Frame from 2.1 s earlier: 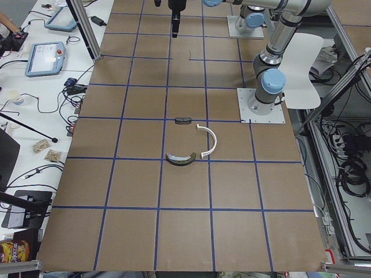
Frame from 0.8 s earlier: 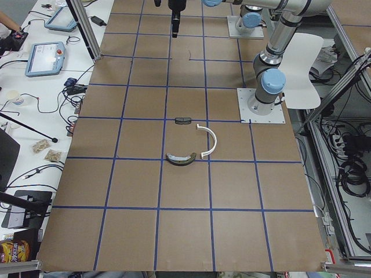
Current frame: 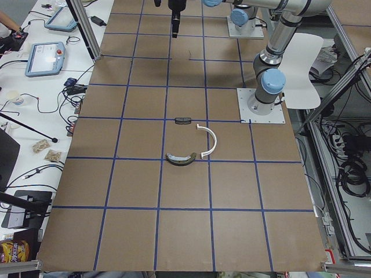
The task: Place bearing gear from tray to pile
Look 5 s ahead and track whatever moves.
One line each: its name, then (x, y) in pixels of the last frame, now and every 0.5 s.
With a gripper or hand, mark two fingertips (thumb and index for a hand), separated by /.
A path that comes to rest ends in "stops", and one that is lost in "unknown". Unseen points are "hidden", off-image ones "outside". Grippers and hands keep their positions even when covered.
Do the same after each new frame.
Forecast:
robot's right gripper: outside outside outside outside outside outside outside outside outside (166, 17)/(167, 15) (175, 38)/(176, 36)

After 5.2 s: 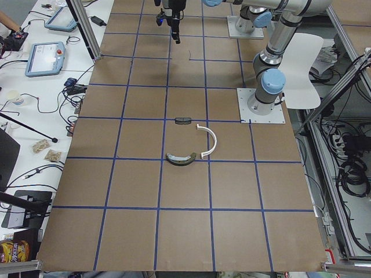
small black bearing gear: (178, 42) (182, 53) (185, 61) stops
robot's left gripper: (174, 37)/(175, 25) (174, 37)/(175, 25) (176, 40)/(176, 27) (176, 42)/(176, 30) (179, 51)/(179, 40) (184, 54)/(184, 43) (189, 57)/(189, 48) (189, 63)/(189, 53) (186, 65)/(186, 55) (186, 64)/(185, 57) (186, 62)/(186, 60)
robot's right gripper: (179, 45)/(180, 42) (185, 60)/(185, 58) (185, 62)/(186, 57) (177, 50)/(177, 42) (171, 23)/(169, 15) outside outside outside outside outside outside

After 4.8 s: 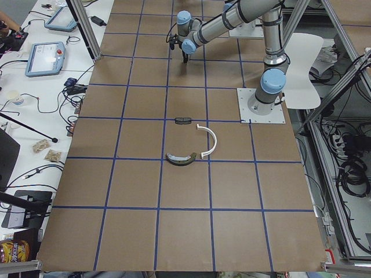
small black bearing gear: (185, 61) (182, 59) (179, 67) (178, 95) (177, 120) (180, 127) (183, 133) stops
small black bearing gear: hidden hidden hidden hidden hidden hidden (171, 13) (175, 38) hidden hidden hidden
robot's left gripper: (186, 63)/(186, 60) (185, 61)/(184, 58) (177, 64)/(177, 61) (173, 92)/(174, 89) (179, 123)/(179, 119) (182, 132)/(182, 128) (182, 135)/(182, 128) (176, 135)/(177, 121) (165, 120)/(167, 106) (163, 108)/(164, 95) (163, 95)/(164, 82)
robot's right gripper: outside outside outside outside outside outside (172, 16)/(171, 14) (176, 42)/(176, 40) (182, 59)/(181, 57) (185, 62)/(185, 60) (180, 59)/(180, 52)

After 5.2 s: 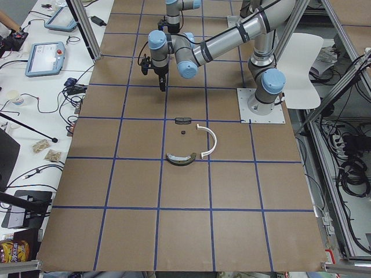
small black bearing gear: hidden hidden hidden (185, 61) (185, 61) (185, 61) (183, 66) (177, 77) (171, 89) (168, 99) (169, 108)
human hand on the left: (16, 32)/(20, 31) (16, 32)/(20, 31) (16, 32)/(20, 31) (16, 32)/(20, 31) (16, 32)/(20, 31) (16, 31)/(20, 31) (14, 30)/(19, 29) (11, 28)/(16, 26) (8, 26)/(13, 23) stops
robot's left gripper: (164, 89)/(164, 77) (169, 71)/(167, 60) (178, 62)/(176, 52) (187, 63)/(185, 54) (187, 64)/(185, 56) (187, 64)/(186, 58) (185, 63)/(185, 61) (177, 68)/(177, 65) (169, 84)/(169, 82) (169, 105)/(170, 102) (171, 115)/(171, 112)
robot's right gripper: (175, 52)/(176, 45) (176, 24)/(178, 18) (184, 2)/outside outside stops

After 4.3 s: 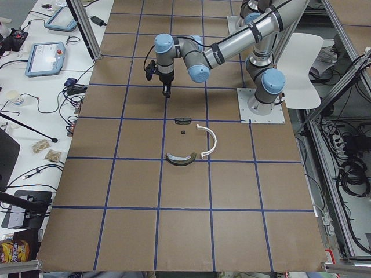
small black bearing gear: (168, 96) (168, 105) (169, 114) (170, 122) (171, 131) (174, 137) (176, 140) (178, 138) stops
ribbed metal tray: hidden hidden hidden (178, 12) (179, 3) (179, 1) (180, 0) (180, 0) (180, 0) hidden hidden
human hand on the left: (6, 24)/(12, 21) (6, 24)/(12, 21) (6, 24)/(12, 21) (5, 25)/(10, 22) (4, 26)/(7, 24) (9, 29)/(13, 27) (15, 32)/(19, 30) stops
robot's left gripper: (168, 98)/(169, 95) (170, 114)/(171, 110) (171, 116)/(171, 113) (173, 125)/(173, 121) (173, 132)/(173, 128) (176, 139)/(176, 135) (178, 140)/(178, 136) (179, 139)/(179, 135) (179, 140)/(179, 133) (172, 126)/(171, 113) (166, 69)/(164, 58)

